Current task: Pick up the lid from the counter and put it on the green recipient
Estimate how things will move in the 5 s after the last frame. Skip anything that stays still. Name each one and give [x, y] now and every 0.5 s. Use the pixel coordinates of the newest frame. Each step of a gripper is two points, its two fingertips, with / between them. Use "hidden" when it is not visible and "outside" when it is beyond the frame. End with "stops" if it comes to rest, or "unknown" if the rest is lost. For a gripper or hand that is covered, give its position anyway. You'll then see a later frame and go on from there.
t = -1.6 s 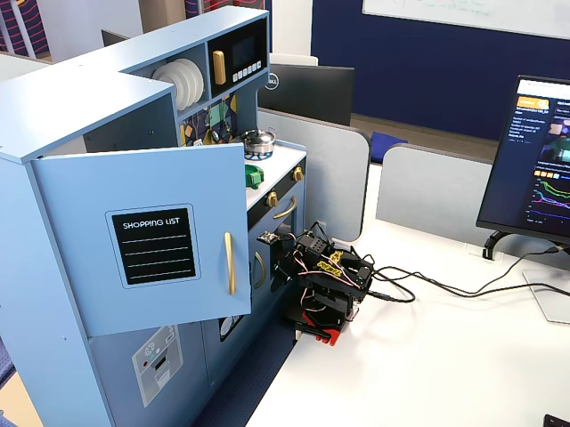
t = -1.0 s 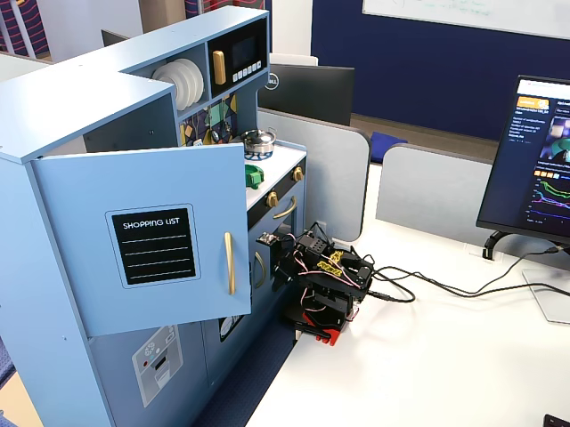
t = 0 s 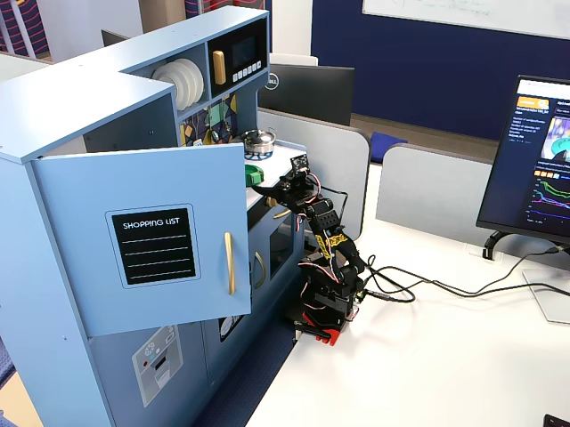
green toy pot: [243, 175] [243, 175] [243, 175] [243, 175] [243, 175] [242, 175] [241, 174] [240, 174] [237, 167] [235, 160] [230, 149]
black robot gripper: [252, 188]/[254, 186] [248, 183]/[250, 180] [244, 178]/[247, 174] [243, 183]/[248, 179] [241, 188]/[250, 182] [240, 185]/[250, 180] [241, 183]/[250, 179] [242, 181]/[248, 178] [242, 174]/[248, 170] [242, 166]/[248, 163] [240, 157]/[246, 154]

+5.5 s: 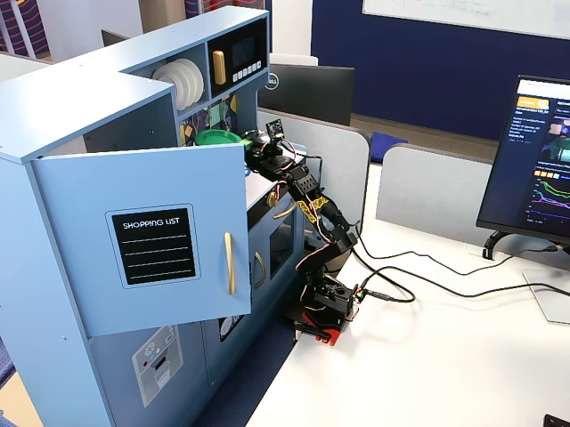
green toy pot: [218, 142] [202, 148] hidden hidden hidden hidden hidden hidden hidden hidden hidden
black robot gripper: [232, 152]/[238, 149] [217, 158]/[223, 154] [212, 167]/[218, 164] [208, 173]/[213, 169] [203, 177]/[209, 173] [201, 179]/[212, 173] [200, 179]/[214, 172] [203, 179]/[216, 172] [212, 179]/[223, 173] [234, 196]/[241, 191] [249, 242]/[253, 239]

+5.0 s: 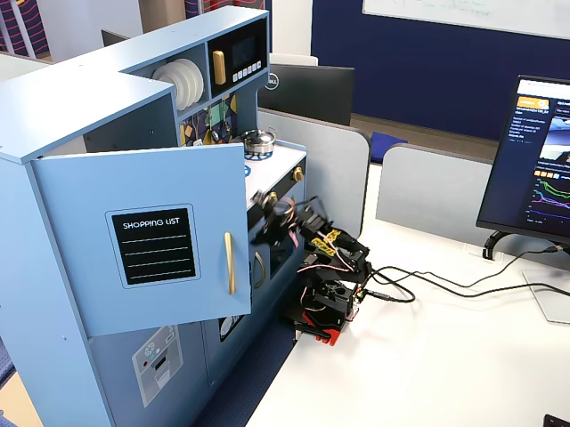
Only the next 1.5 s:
black robot gripper: [250, 245]/[254, 242] [264, 282]/[266, 280] [271, 290]/[273, 287] [271, 290]/[273, 287]

